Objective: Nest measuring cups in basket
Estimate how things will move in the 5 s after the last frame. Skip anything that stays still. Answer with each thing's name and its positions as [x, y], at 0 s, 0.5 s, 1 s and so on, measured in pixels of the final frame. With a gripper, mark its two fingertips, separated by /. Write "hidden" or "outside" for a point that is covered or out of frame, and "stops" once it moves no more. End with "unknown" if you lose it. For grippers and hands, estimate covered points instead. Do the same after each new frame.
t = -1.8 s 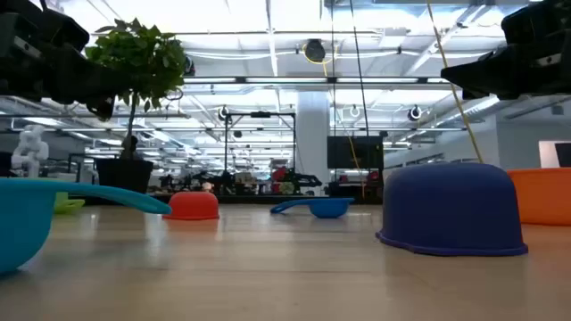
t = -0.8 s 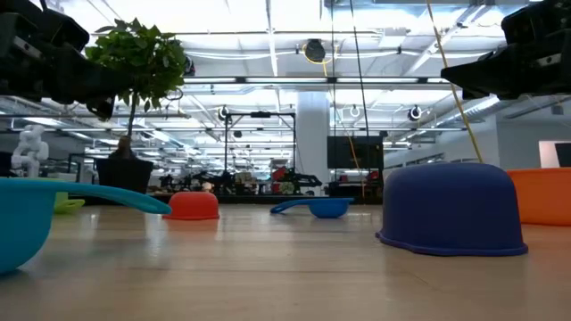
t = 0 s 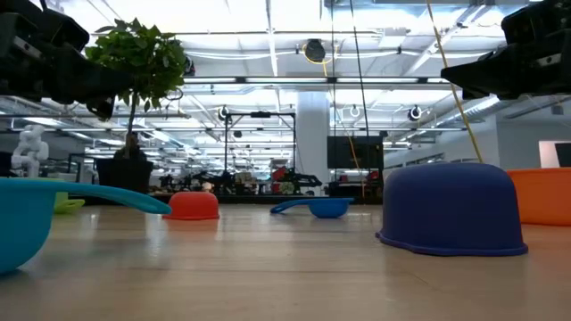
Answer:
robot's right gripper: [445, 84]/[445, 84] [445, 84]/[445, 84] [445, 84]/[445, 84] [445, 84]/[445, 84] [445, 84]/[445, 84] [445, 84]/[445, 84] [445, 84]/[445, 84] [445, 84]/[445, 84] [446, 82]/[446, 82] [442, 33]/[441, 34] [460, 90]/[454, 96]

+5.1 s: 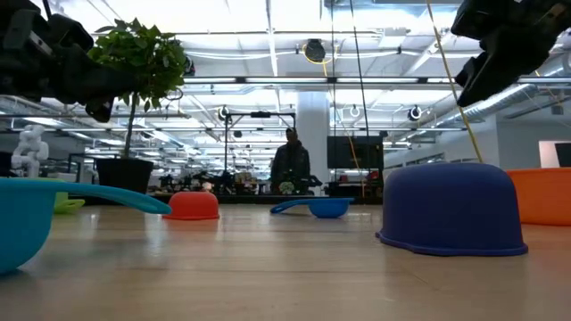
orange measuring cup: [555, 196] [555, 196] [555, 196] [555, 196] [555, 196] [555, 196] [555, 196] [523, 187] [459, 147] [360, 97] [296, 103]
robot's left gripper: [139, 85]/[137, 82] [143, 79]/[141, 76] [144, 80]/[143, 77] [145, 80]/[143, 78] [145, 80]/[143, 78] [145, 81]/[143, 78] [145, 80]/[143, 78] [145, 81]/[143, 78] [146, 79]/[145, 76] [146, 73]/[145, 71] [148, 72]/[147, 70]
robot's right gripper: [471, 90]/[463, 98] [565, 100]/[546, 115] outside outside outside outside outside outside/[566, 176] [515, 143]/[501, 143] [404, 109]/[400, 110] [332, 117]/[333, 116]

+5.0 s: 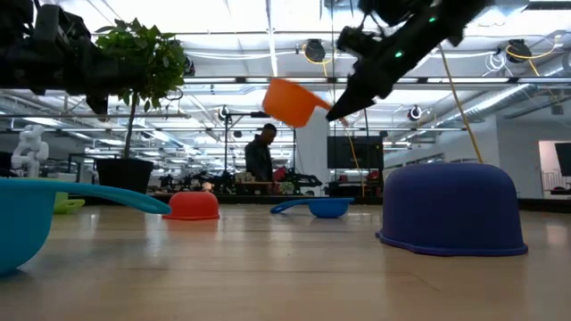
orange measuring cup: [296, 103] [285, 160] [282, 186] [284, 192] stops
robot's left gripper: [148, 72]/[147, 70] [152, 78]/[152, 75] [172, 74]/[172, 72] [191, 75]/[191, 73] [181, 83]/[182, 78] [159, 114]/[156, 112] [125, 154]/[119, 155] [81, 168]/[67, 169] [78, 168]/[66, 168] [108, 161]/[102, 164] [87, 166]/[80, 170]
robot's right gripper: [332, 117]/[333, 116] [314, 163]/[314, 159] [317, 176]/[317, 171] [322, 180]/[322, 174] [328, 154]/[327, 149] [365, 115]/[360, 112] [379, 96]/[374, 94] stops

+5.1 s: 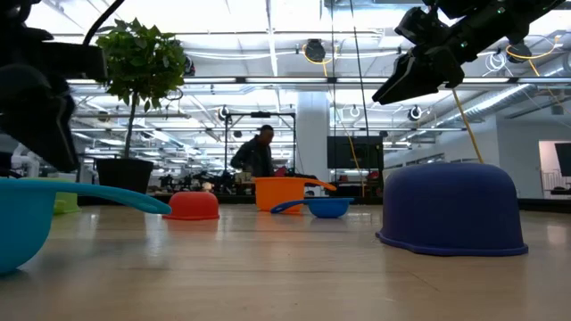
lime green measuring cup: [54, 196] [54, 196] [54, 196] [55, 196] [62, 196] [77, 177] [138, 93] [200, 23] [266, 4] hidden hidden
robot's left gripper: [76, 169]/[69, 173] [48, 189]/[38, 196] [58, 205]/[46, 222] [54, 205]/[50, 217] [49, 207]/[49, 209] [72, 168]/[71, 169] [155, 51]/[155, 51] outside outside outside outside
robot's right gripper: [382, 98]/[377, 97] [380, 96]/[375, 95] [381, 97]/[375, 95] [381, 97]/[375, 95] [381, 97]/[375, 95] [378, 93]/[373, 91] [373, 80]/[368, 84] [356, 18]/[348, 37] outside/[318, 19] outside outside

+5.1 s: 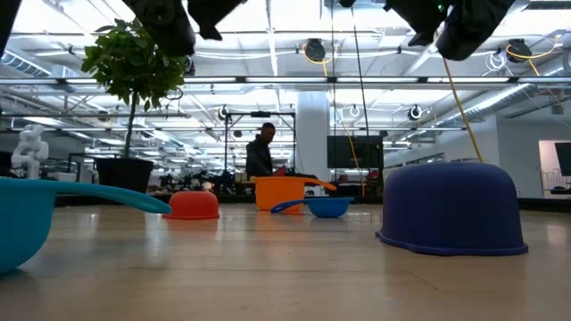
lime green measuring cup: hidden hidden hidden hidden [342, 46] [344, 71] [344, 86] [347, 95] [350, 101] [354, 108] [356, 112]
robot's left gripper: outside outside outside outside [295, 31]/[300, 19] [295, 39]/[303, 28] [298, 16]/outside [328, 38]/[335, 19] [338, 34]/[339, 9] [338, 85]/[341, 61] [333, 89]/[335, 69]
robot's right gripper: outside outside outside outside [354, 77]/[354, 77] [357, 80]/[357, 80] [358, 101]/[358, 101] [355, 98]/[355, 98] [364, 111]/[364, 111] [370, 120]/[370, 120] [374, 126]/[374, 126]

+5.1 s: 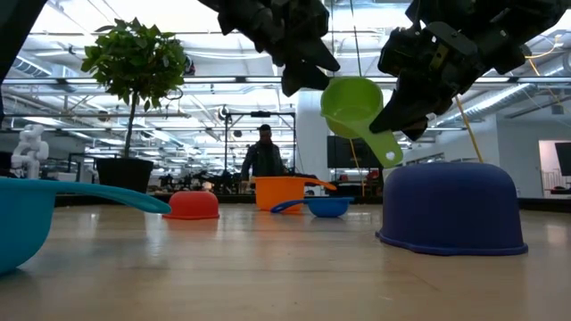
lime green measuring cup: [357, 113] [357, 113] [357, 112] [357, 113] [354, 110] [345, 93] [336, 75] [314, 67] [291, 43] [285, 24] [284, 21]
robot's left gripper: [333, 88]/[335, 70] [335, 86]/[336, 73] [335, 82]/[335, 78] [335, 80]/[335, 80] [331, 84]/[331, 84] [325, 70]/[325, 70] [311, 42]/[311, 42] [283, 46]/[283, 45] [251, 27]/[251, 26] [246, 11]/[246, 10] [246, 9]/[245, 8]
robot's right gripper: [374, 125]/[374, 125] [374, 125]/[374, 125] [374, 125]/[374, 125] [374, 126]/[374, 126] [373, 123]/[372, 134] [392, 108]/[388, 122] [402, 95]/[397, 110] [390, 65]/[385, 85] [389, 6]/[376, 36] [372, 12]/[360, 41] [358, 3]/[345, 34]

